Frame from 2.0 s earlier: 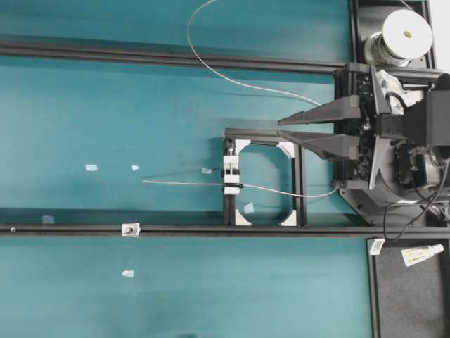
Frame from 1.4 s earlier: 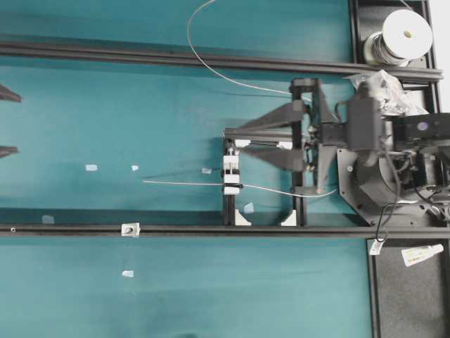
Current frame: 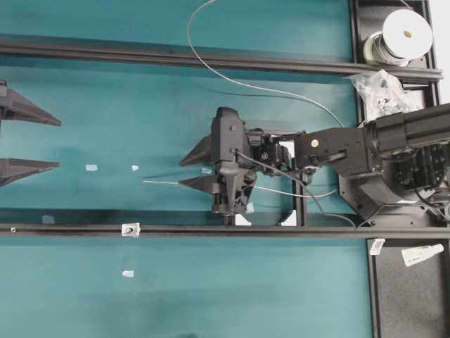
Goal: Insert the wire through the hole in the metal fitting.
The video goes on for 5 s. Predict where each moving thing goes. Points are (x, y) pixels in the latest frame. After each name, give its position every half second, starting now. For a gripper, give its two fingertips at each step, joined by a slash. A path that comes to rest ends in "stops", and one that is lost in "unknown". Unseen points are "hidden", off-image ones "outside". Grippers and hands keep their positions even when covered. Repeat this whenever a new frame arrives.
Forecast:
thin white wire: (263, 125) (263, 125) (263, 125) (263, 125) (263, 125) (263, 125) (263, 125) (262, 125) (260, 125) (261, 129) (266, 136)
robot's left gripper: (63, 121)/(60, 170) (63, 121)/(61, 170) (63, 121)/(61, 170) (63, 121)/(61, 170) (63, 121)/(60, 169) (63, 121)/(60, 170) (63, 121)/(60, 170) (63, 122)/(60, 170) (63, 122)/(60, 170) (64, 120)/(62, 169) (59, 145)/(51, 193)
robot's right gripper: (183, 185)/(186, 162) (178, 192)/(180, 170) (173, 192)/(176, 171) (171, 193)/(174, 171) (171, 188)/(173, 176) (175, 187)/(176, 178) (176, 183)/(176, 182) (174, 182)/(174, 181) (172, 177)/(172, 177) (174, 184)/(174, 183) (196, 209)/(196, 208)

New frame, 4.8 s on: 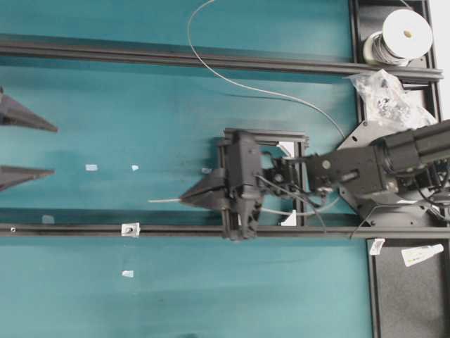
thin white wire: (264, 134) (269, 139) (271, 142) (271, 143) (271, 143) (270, 145) (269, 146) (266, 145) (264, 144) (262, 144) (259, 144)
robot's left gripper: (60, 128)/(55, 177) (52, 150)/(44, 198) (63, 172)/(53, 217) (63, 186)/(50, 231) (65, 189)/(52, 234) (68, 190)/(54, 236) (70, 191)/(57, 237) (73, 192)/(59, 238) (74, 192)/(60, 238) stops
robot's right gripper: (187, 201)/(187, 200) (199, 220)/(199, 220) (200, 227)/(200, 226) (201, 233)/(202, 233) (202, 233)/(202, 233) (202, 234)/(202, 234) (197, 238)/(197, 237) (192, 235)/(192, 234) (188, 229)/(188, 228) (180, 227)/(180, 227) (176, 230)/(176, 229)

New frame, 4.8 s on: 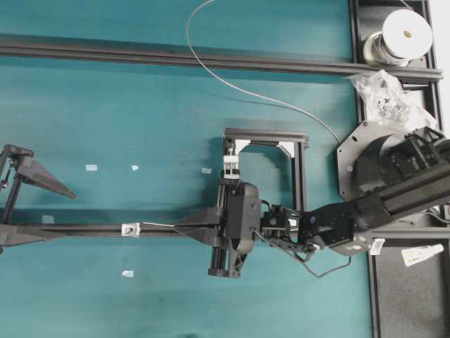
thin white wire: (260, 144) (258, 145) (256, 146) (253, 146) (250, 147) (248, 148) (245, 149) (245, 149) (245, 149) (245, 149) (239, 149)
robot's left gripper: (77, 193)/(64, 239) (77, 194)/(64, 240) (77, 194)/(64, 240) (84, 195)/(71, 241) (97, 200)/(85, 245) (110, 198)/(100, 242) (123, 202)/(115, 245) (120, 217)/(119, 225) (118, 222)/(118, 222) stops
robot's right gripper: (178, 227)/(178, 226) (174, 231)/(174, 230) (169, 226)/(169, 226) (163, 225)/(163, 224) (155, 227)/(156, 227) (148, 228)/(148, 227) (146, 228)/(147, 227) (146, 228)/(147, 227) (146, 228)/(147, 227) (147, 228)/(147, 228) (142, 247)/(150, 203)

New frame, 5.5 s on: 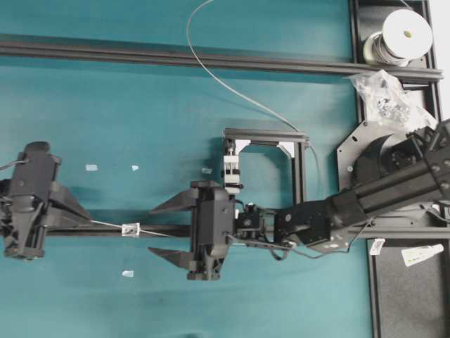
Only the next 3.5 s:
thin white wire: (226, 151) (212, 155) (199, 156) (193, 156) (197, 156) (213, 154) stops
robot's left gripper: (91, 222)/(91, 222) (60, 226)/(60, 226) (36, 227)/(36, 227) (27, 224)/(27, 224) (27, 228)/(27, 228) (33, 213)/(22, 246) (40, 194)/(27, 238) (36, 177)/(26, 223)
robot's right gripper: (152, 255)/(157, 210) (161, 253)/(165, 208) (161, 253)/(165, 208) (160, 253)/(165, 208) (160, 253)/(165, 208) (160, 253)/(164, 208) (159, 254)/(164, 209) (167, 249)/(171, 203)

